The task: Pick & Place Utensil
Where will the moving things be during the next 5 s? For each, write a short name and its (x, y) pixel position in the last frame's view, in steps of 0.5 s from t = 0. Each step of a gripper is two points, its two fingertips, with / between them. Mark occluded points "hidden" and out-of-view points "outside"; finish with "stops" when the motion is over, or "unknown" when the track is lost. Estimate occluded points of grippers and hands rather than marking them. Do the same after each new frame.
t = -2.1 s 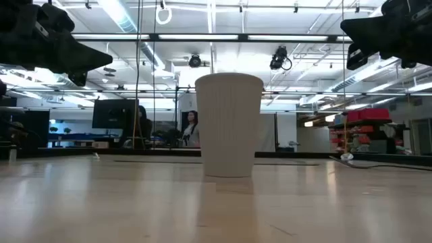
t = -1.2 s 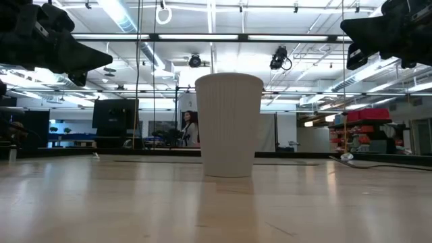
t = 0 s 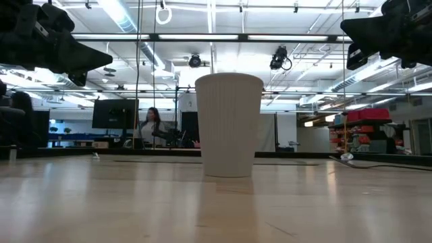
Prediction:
white paper cup: (229, 125) (229, 125) (229, 125) (229, 125) (229, 125) (229, 125) (229, 125) (229, 125) (222, 125) (217, 123) (215, 101)
robot's left gripper: (111, 62)/(111, 62) (111, 62)/(111, 62) (113, 41)/(112, 41) (114, 50)/(114, 49) (117, 66)/(116, 66) (116, 55)/(116, 54) (119, 70)/(118, 70) (122, 78)/(122, 77) stops
robot's right gripper: (342, 25)/(341, 25) (342, 25)/(341, 25) (335, 29)/(334, 30) (340, 19)/(339, 20) (326, 25)/(325, 26) (310, 52)/(299, 66) (285, 112)/(274, 124) (255, 129)/(247, 140) (214, 129)/(213, 138) (193, 117)/(197, 129) (194, 91)/(195, 107)

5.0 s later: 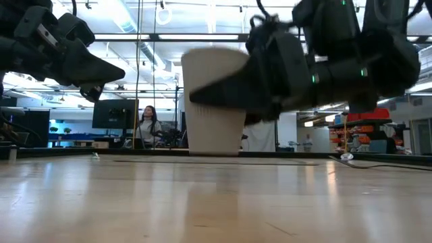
white paper cup: (215, 101) (231, 108) (246, 115) (260, 123) (262, 133) (263, 134) (264, 135) (261, 135) (259, 134) (258, 134) (254, 136)
robot's left gripper: (124, 76)/(124, 76) (125, 77)/(125, 76) (126, 77)/(126, 77) (126, 77)/(126, 77) (127, 78)/(127, 78) (129, 79)/(128, 79) (144, 74)/(144, 74) (174, 77)/(175, 77) (189, 77)/(189, 77) (191, 73)/(191, 72) (192, 72)/(193, 72)
robot's right gripper: (194, 91)/(195, 107) (215, 54)/(231, 62) (236, 103)/(254, 106) (245, 124)/(263, 126) (249, 137)/(267, 138) (248, 135)/(266, 136) (250, 136)/(268, 138) (249, 136)/(266, 138) (242, 127)/(259, 129) (239, 135)/(254, 135) (238, 140)/(254, 141)

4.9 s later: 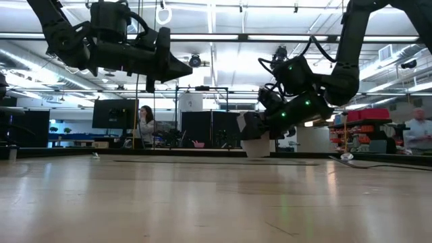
white paper cup: (254, 136) (254, 138) (258, 138) (261, 135) (265, 132) (268, 132) (269, 137) (270, 140) stops
robot's right gripper: (238, 139)/(254, 140) (237, 141)/(255, 143) (241, 136)/(258, 136) (246, 126)/(261, 129) (250, 121)/(266, 124) (256, 128)/(275, 129) (258, 131)/(277, 134) (256, 132)/(277, 135) (257, 137)/(278, 138) (263, 142)/(283, 142) (276, 137)/(293, 137)

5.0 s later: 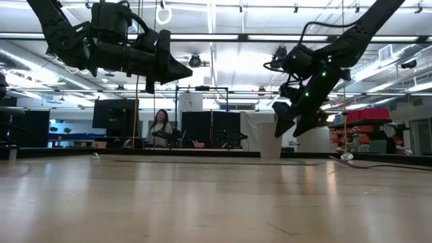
red plastic bowl: hidden hidden hidden hidden hidden hidden hidden hidden hidden (413, 93) (308, 113)
robot's left gripper: (192, 74)/(193, 73) (192, 74)/(193, 73) (192, 74)/(193, 73) (192, 75)/(192, 75) (192, 75)/(192, 75) (192, 75)/(192, 75) (192, 75)/(192, 75) (192, 75)/(192, 75) (192, 75)/(192, 75) (192, 78)/(192, 78) (177, 85)/(177, 85)
robot's right gripper: (276, 137)/(293, 137) (284, 122)/(297, 128) (340, 103)/(334, 113) outside/(431, 110) outside outside outside outside outside (378, 99)/(377, 100) (263, 109)/(263, 109)

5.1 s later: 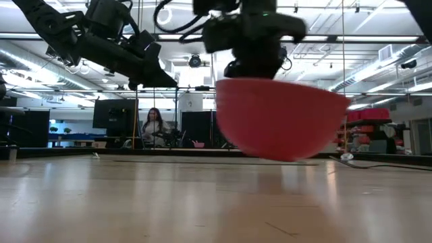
red plastic bowl: (281, 118) (249, 131) (234, 136) (230, 137) (229, 137) (229, 137) (229, 137) (229, 137) (229, 137) (227, 137) (220, 124)
robot's left gripper: (176, 85)/(176, 85) (173, 90)/(173, 90) (173, 90)/(173, 90) (173, 90)/(173, 90) (174, 88)/(174, 88) (176, 86)/(176, 85) (179, 83)/(179, 83) (179, 83)/(179, 83) (178, 83)/(179, 83) (178, 84)/(178, 84) (168, 80)/(168, 79)
robot's right gripper: (254, 110)/(254, 110) (243, 119)/(243, 120) (236, 127)/(237, 128) (246, 101)/(246, 105) (294, 63)/(273, 74) (279, 50)/(251, 65) (283, 36)/(248, 50) (299, 119)/(263, 117) (286, 120)/(266, 118) (275, 119)/(270, 119) (245, 100)/(244, 100)

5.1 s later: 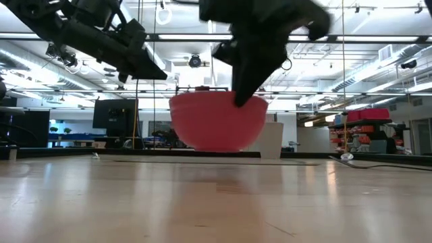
red plastic bowl: (218, 121) (217, 128) (221, 130) (216, 136) (213, 141) (214, 143) stops
robot's right gripper: (238, 105)/(237, 105) (226, 120)/(226, 120) (218, 122)/(218, 122) (212, 128)/(212, 128) (213, 133)/(213, 133) (213, 137)/(213, 137) (212, 123)/(211, 122) (245, 75)/(244, 80) (335, 100)/(329, 99) (383, 146)/(384, 140) (397, 174)/(398, 170)

